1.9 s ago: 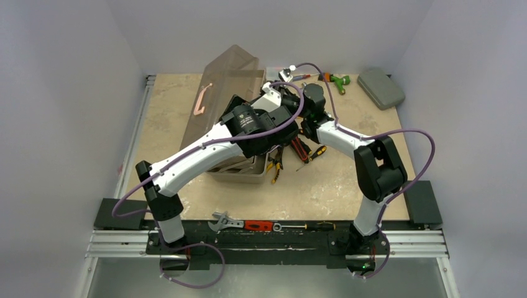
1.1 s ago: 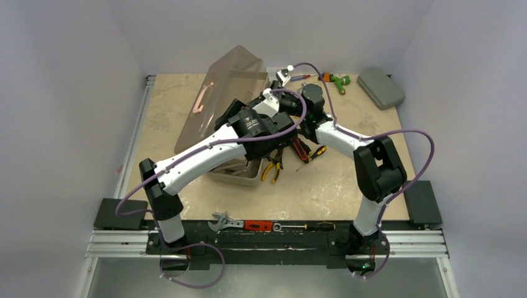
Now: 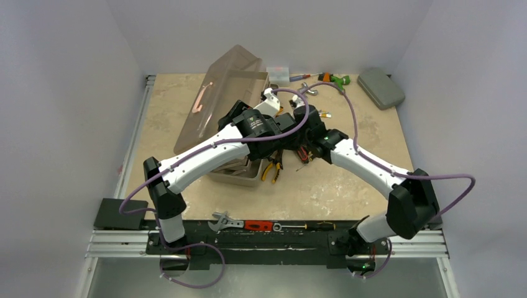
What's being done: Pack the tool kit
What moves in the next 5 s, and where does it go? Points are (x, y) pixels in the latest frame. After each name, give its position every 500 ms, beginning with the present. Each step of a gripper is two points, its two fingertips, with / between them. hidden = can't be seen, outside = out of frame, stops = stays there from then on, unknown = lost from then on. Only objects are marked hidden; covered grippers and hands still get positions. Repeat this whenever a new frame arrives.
beige cantilever toolbox with translucent lid: (223, 117) (222, 116) (220, 117) (212, 122) (203, 121) (194, 118) (189, 118) (186, 120) (185, 121) (193, 123) (196, 123)
robot's left gripper: (221, 122)/(237, 130) (222, 123)/(233, 128) (205, 115)/(206, 115) (155, 131)/(155, 131) (148, 137)/(148, 137) (139, 127)/(139, 127) (137, 121)/(138, 121) (124, 130)/(141, 114) (131, 121)/(151, 105) (191, 135)/(214, 130) (203, 188)/(223, 186)
robot's right gripper: (265, 142)/(277, 144) (262, 151)/(268, 151) (265, 149)/(265, 149) (267, 147)/(267, 148) (265, 146)/(265, 146) (250, 139)/(250, 139) (247, 141)/(247, 141) (248, 141)/(249, 141) (247, 143)/(247, 143) (259, 139)/(260, 139) (261, 134)/(271, 135)

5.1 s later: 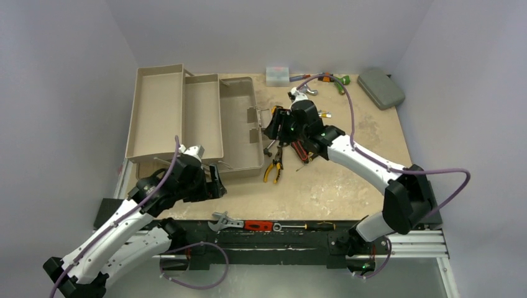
beige cantilever toolbox with translucent lid: (196, 123) (196, 123) (194, 122) (194, 119) (199, 112) (200, 114) (200, 114) (200, 114) (200, 114) (198, 116) (207, 124)
yellow-handled needle-nose pliers: (274, 165) (274, 165) (274, 166) (280, 162) (278, 152) (260, 123) (244, 129) (240, 142) (240, 142) (239, 145) (249, 153)
robot's left gripper: (205, 194)/(225, 191) (207, 187)/(227, 183) (201, 180)/(220, 175) (204, 176)/(223, 173) (205, 166)/(224, 162) (205, 170)/(223, 169) (198, 172)/(218, 171) (188, 176)/(210, 173) (159, 178)/(185, 169) (148, 177)/(176, 166) (162, 174)/(189, 165)
robot's right gripper: (266, 131)/(277, 132) (278, 163)/(291, 162) (277, 170)/(282, 170) (288, 167)/(288, 167) (285, 156)/(286, 156) (267, 127)/(267, 127) (247, 131)/(248, 131) (244, 131)/(256, 127) (259, 136)/(272, 134) (257, 148)/(258, 148) (272, 156)/(273, 156)

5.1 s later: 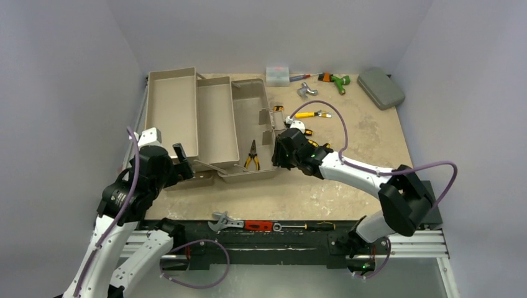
red utility knife: hidden hidden hidden hidden (304, 151) (304, 150) (305, 149) (300, 124) (269, 128) (252, 137) (250, 145)
robot's left gripper: (164, 174)/(191, 165) (175, 190)/(198, 180) (191, 195)/(211, 183) (191, 183)/(212, 175) (191, 178)/(213, 173) (198, 169)/(220, 169) (193, 167)/(216, 170) (196, 170)/(218, 174) (193, 166)/(216, 173) (188, 163)/(212, 170) (199, 164)/(220, 174)
robot's right gripper: (273, 158)/(280, 159) (273, 147)/(285, 147) (270, 151)/(279, 151) (270, 157)/(279, 158) (289, 134)/(307, 134) (296, 144)/(311, 143) (302, 150)/(307, 149) (297, 129)/(302, 129) (262, 132)/(267, 132) (246, 136)/(256, 137) (274, 122)/(290, 123)

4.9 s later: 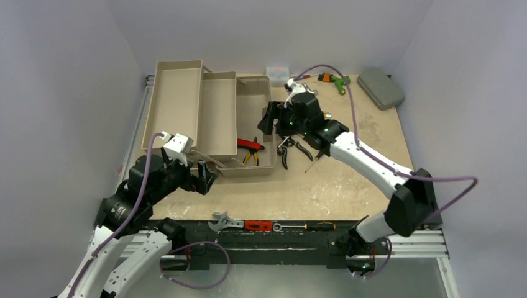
black and yellow screwdriver: (317, 159) (317, 159) (317, 159) (317, 159) (313, 158) (295, 152) (289, 152) (282, 153) (264, 148) (191, 113) (177, 114)
robot's left gripper: (196, 164)/(218, 174) (202, 166)/(223, 176) (203, 166)/(223, 177) (204, 165)/(224, 176) (216, 165)/(234, 172) (250, 144)/(264, 144) (275, 132)/(284, 132) (287, 137)/(293, 137) (273, 128)/(277, 129) (185, 89)/(191, 89) (173, 92)/(179, 92)
robot's right gripper: (260, 124)/(275, 125) (316, 140)/(330, 146) (317, 149)/(326, 154) (321, 152)/(321, 152) (312, 148)/(313, 149) (290, 144)/(290, 143) (285, 146)/(285, 145) (282, 147)/(282, 147) (281, 150)/(284, 145) (284, 141)/(290, 137) (302, 140)/(315, 142)

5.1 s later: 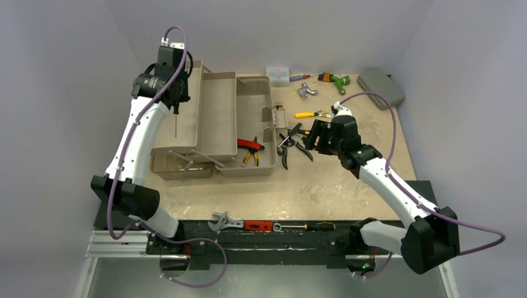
black and yellow screwdriver: (302, 132) (302, 132) hidden hidden (305, 139) (291, 128) (282, 123) (278, 125) (226, 99) (197, 106) (176, 116)
robot's left gripper: (175, 95)/(180, 95) (174, 95)/(198, 93) (196, 102)/(217, 101) (202, 105)/(220, 106) (232, 130)/(246, 130) (257, 136)/(268, 134) (273, 133)/(283, 131) (284, 128)/(285, 128) (232, 100)/(234, 100) (175, 106)/(178, 107) (168, 113)/(182, 114)
robot's right gripper: (305, 140)/(319, 143) (306, 138)/(321, 139) (304, 143)/(317, 142) (311, 148)/(313, 148) (309, 152)/(312, 152) (293, 144)/(295, 143) (285, 141)/(286, 140) (281, 143)/(282, 142) (284, 143)/(290, 141) (291, 144)/(300, 145) (304, 146)/(317, 147)

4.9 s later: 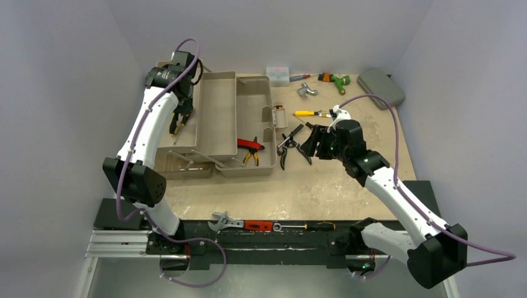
black and yellow screwdriver: (177, 116) (168, 112) hidden hidden (168, 111) stops
black wire stripper pliers: (293, 151) (293, 151) (293, 151) (296, 148) (300, 144) (297, 132) (276, 127) (250, 131) (245, 125) (245, 121) (248, 126)
robot's left gripper: (169, 112)/(180, 113) (177, 112)/(200, 112) (192, 124)/(214, 127) (202, 136)/(220, 142) (208, 140)/(224, 147) (214, 142)/(229, 146) (184, 144)/(205, 149) (179, 148)/(200, 152) stops
robot's right gripper: (302, 146)/(314, 147) (304, 144)/(320, 144) (297, 154)/(310, 152) (304, 156)/(305, 156) (312, 160)/(313, 160) (310, 143)/(311, 143) (287, 134)/(288, 134) (262, 134)/(262, 134) (246, 126)/(247, 125) (246, 113)/(256, 110) (286, 105)/(308, 106)

